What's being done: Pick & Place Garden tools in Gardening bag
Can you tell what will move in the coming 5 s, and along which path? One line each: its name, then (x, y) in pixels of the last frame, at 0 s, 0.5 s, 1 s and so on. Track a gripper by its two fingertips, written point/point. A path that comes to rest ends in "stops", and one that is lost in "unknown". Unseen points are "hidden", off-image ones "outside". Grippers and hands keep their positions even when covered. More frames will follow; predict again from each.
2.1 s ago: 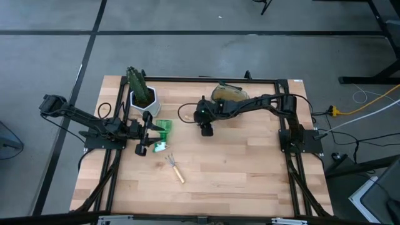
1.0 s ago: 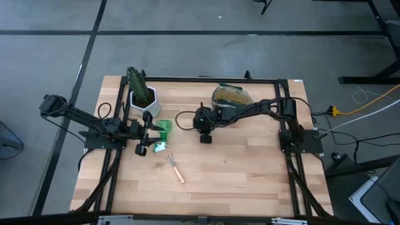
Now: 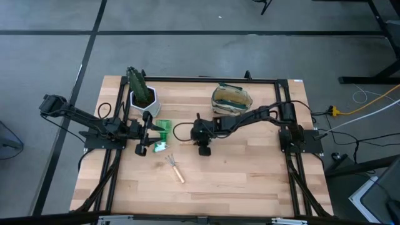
wooden-handled garden trowel: hidden hidden hidden hidden hidden hidden hidden hidden hidden (189, 137) (199, 127)
robot's right gripper: (194, 144)/(194, 142) (192, 148)/(192, 146) (191, 148)/(191, 146) (186, 152)/(186, 149) (184, 155)/(184, 152) (175, 157)/(175, 154) (172, 157)/(171, 154) (171, 154)/(171, 151) (177, 147)/(177, 144) (190, 138)/(189, 135) (202, 128)/(202, 125)

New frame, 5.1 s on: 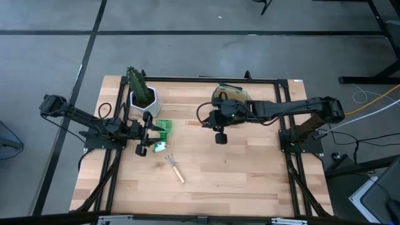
wooden-handled garden trowel: (201, 124) (205, 123) (204, 122) (203, 122) (205, 118) (208, 115) (212, 110) (223, 98) (227, 91) stops
robot's right gripper: (203, 126)/(203, 123) (207, 124)/(206, 121) (204, 123)/(204, 120) (202, 124)/(202, 121) (205, 120)/(205, 117) (208, 117)/(208, 115) (210, 114)/(211, 111) (224, 99)/(225, 96) (229, 93)/(230, 91) stops

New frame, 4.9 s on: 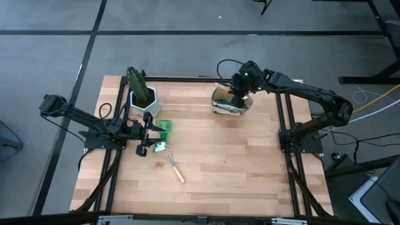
robot's right gripper: (229, 92)/(230, 90) (230, 93)/(231, 90) (230, 93)/(232, 89) (230, 93)/(232, 88) (229, 95)/(231, 91) (228, 97)/(230, 93) (226, 101)/(228, 96) (223, 110)/(224, 105) (219, 121)/(220, 115) (217, 128)/(217, 123) (215, 133)/(215, 128)

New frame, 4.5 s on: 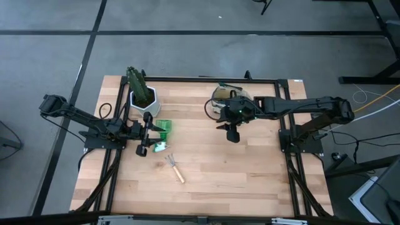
robot's right gripper: (217, 128)/(217, 123) (215, 133)/(215, 128) (215, 133)/(214, 128) (214, 138)/(214, 134) (210, 146)/(210, 143) (206, 151)/(205, 149) (203, 153)/(202, 151) (196, 155)/(196, 153) (195, 158)/(194, 153) (190, 164)/(188, 155) (186, 169)/(184, 160)

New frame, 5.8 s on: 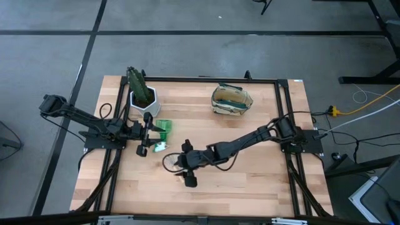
robot's right gripper: (175, 175)/(175, 165) (174, 175)/(174, 166) (176, 175)/(177, 166) (179, 170)/(179, 161) (180, 170)/(180, 162) (180, 168)/(180, 165) (179, 169)/(179, 167) (178, 170)/(178, 167) (177, 171)/(177, 168) (177, 167)/(177, 165) (178, 165)/(178, 162)

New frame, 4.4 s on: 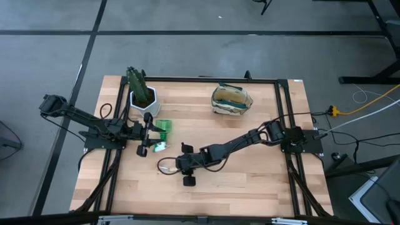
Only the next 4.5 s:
wooden-handled mini rake: (175, 170) (176, 165) (176, 159) (188, 147) (200, 134) (209, 126) (218, 117) (227, 109) (225, 107) (224, 106)
robot's right gripper: (177, 170)/(177, 167) (178, 165)/(178, 162) (181, 160)/(181, 157) (192, 150)/(192, 147) (208, 135)/(208, 132) (225, 124)/(225, 121) (225, 114)/(225, 111) (232, 111)/(233, 109) (225, 108)/(226, 105) (228, 110)/(228, 108)

